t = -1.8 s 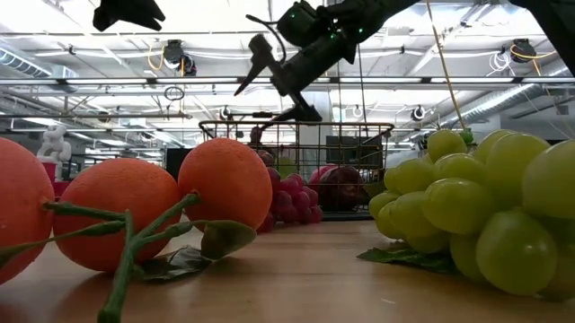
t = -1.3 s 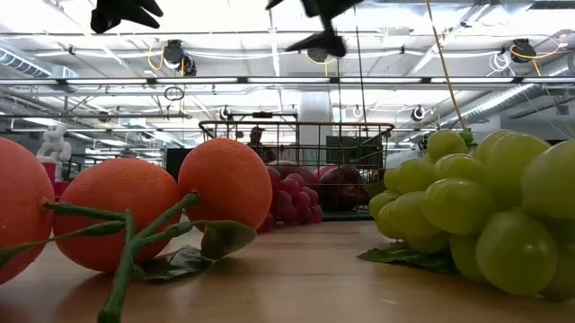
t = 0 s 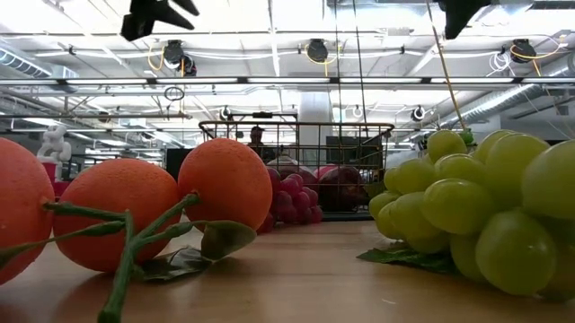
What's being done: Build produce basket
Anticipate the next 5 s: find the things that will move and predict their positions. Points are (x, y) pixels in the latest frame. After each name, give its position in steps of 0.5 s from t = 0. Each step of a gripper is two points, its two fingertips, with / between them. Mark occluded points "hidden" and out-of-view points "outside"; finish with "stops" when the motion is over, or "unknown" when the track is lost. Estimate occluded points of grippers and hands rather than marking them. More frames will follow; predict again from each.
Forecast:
red bell pepper: hidden hidden hidden hidden hidden hidden hidden (528, 115) (459, 67) (390, 19) (348, 5)
robot's left gripper: (195, 27)/(199, 14) (227, 2)/outside outside outside outside outside outside outside outside outside outside
robot's right gripper: (441, 4)/(454, 38) outside/(473, 29) outside/(544, 71) outside/(571, 140) outside/(571, 186) outside outside/(567, 194) outside/(522, 103) outside outside outside/(357, 19)

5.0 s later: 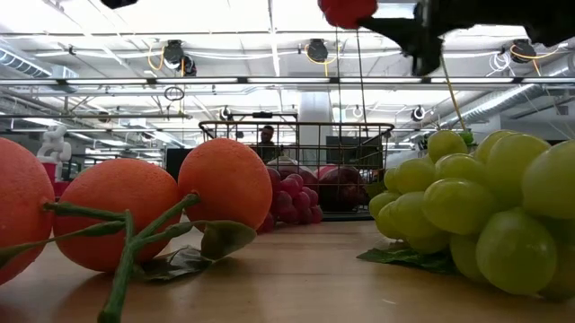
red bell pepper: (348, 5) (320, 7) (333, 86) (340, 117) (346, 144) (349, 157) stops
robot's left gripper: outside (169, 11)/outside (154, 29)/(155, 17) (155, 27)/(156, 15) (166, 43)/(170, 34) (172, 59)/(176, 51) (189, 64)/(193, 56) (193, 66)/(197, 58) stops
robot's right gripper: outside/(357, 19) outside/(335, 23) (333, 72)/(356, 97) (333, 112)/(358, 129) (354, 82)/(382, 109) (471, 114)/(509, 123) (515, 135)/(528, 135) (558, 177)/(560, 167) (568, 198)/(569, 190) (536, 173)/(539, 170) (450, 126)/(460, 130)

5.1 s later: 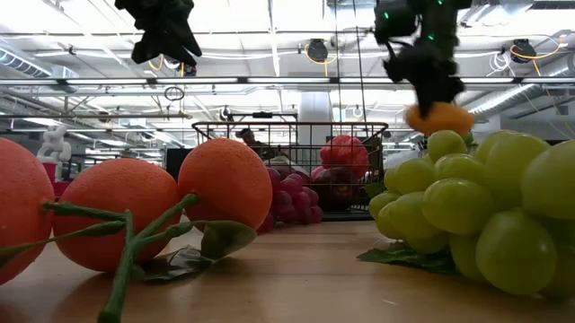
yellow-orange mango: (439, 119) (338, 47) (302, 0) (300, 0) hidden (305, 6) (309, 19) (308, 57) (303, 105) (297, 153) (298, 166)
robot's left gripper: (196, 64)/(201, 56) (198, 62)/(204, 54) (199, 59)/(205, 49) (204, 54)/(209, 44) (206, 46)/(210, 36) (206, 41)/(209, 29) (206, 40)/(209, 29) (207, 46)/(211, 36) (206, 45)/(211, 35) (187, 54)/(191, 44) (156, 47)/(155, 27)
robot's right gripper: (422, 116)/(434, 122) (320, 34)/(329, 60) outside outside outside outside/(305, 4) (305, 2)/(311, 30) (306, 65)/(320, 83) (284, 103)/(300, 121) (290, 100)/(316, 128) (289, 34)/(306, 74)

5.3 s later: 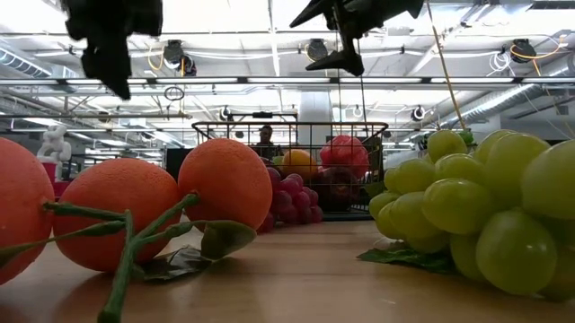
green pear: hidden hidden hidden hidden hidden hidden hidden hidden (151, 96) (182, 0) hidden
robot's left gripper: (126, 100)/(128, 78) (128, 121)/(114, 110) (151, 131)/(123, 135) (149, 150)/(118, 154) (141, 161)/(103, 158) (122, 178)/(75, 176) (126, 186)/(81, 187) (133, 178)/(103, 178) (158, 106)/(144, 71) outside outside

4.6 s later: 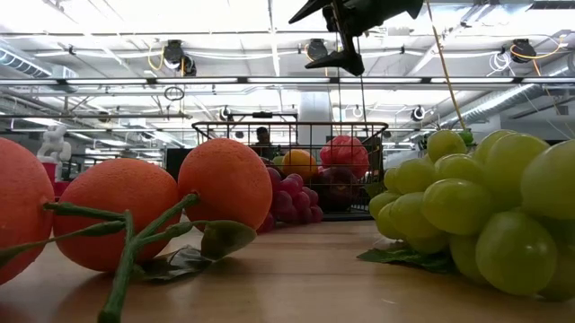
green pear: hidden hidden hidden hidden hidden hidden hidden (282, 54) (263, 86) (239, 127) (228, 152)
robot's left gripper: outside outside outside outside outside outside outside (273, 43)/(289, 6) (238, 126)/(261, 108) (230, 124)/(257, 100) (255, 45)/(276, 7)
robot's right gripper: (292, 23)/(307, 65) (293, 25)/(308, 66) (297, 19)/(306, 60) (298, 17)/(305, 58) outside/(314, 32) outside/(316, 31) outside/(325, 7) outside outside outside outside

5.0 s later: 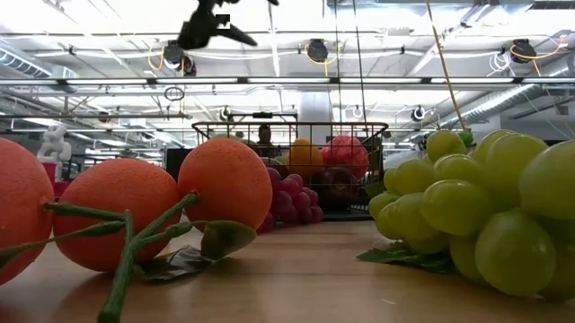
robot's left gripper: (255, 45)/(276, 7) outside (224, 12)/outside (148, 85)/(156, 59) (96, 107)/(114, 101) (115, 131)/(132, 123) (128, 128)/(130, 115) (133, 133)/(130, 132) (129, 147)/(122, 149) (110, 166)/(95, 169) (130, 169)/(109, 174)
robot's right gripper: outside outside outside outside outside (377, 1)/(382, 14) (376, 14)/(384, 26) (365, 13)/(374, 26) (357, 9)/(366, 22) (357, 12)/(365, 25) (355, 21)/(364, 32)

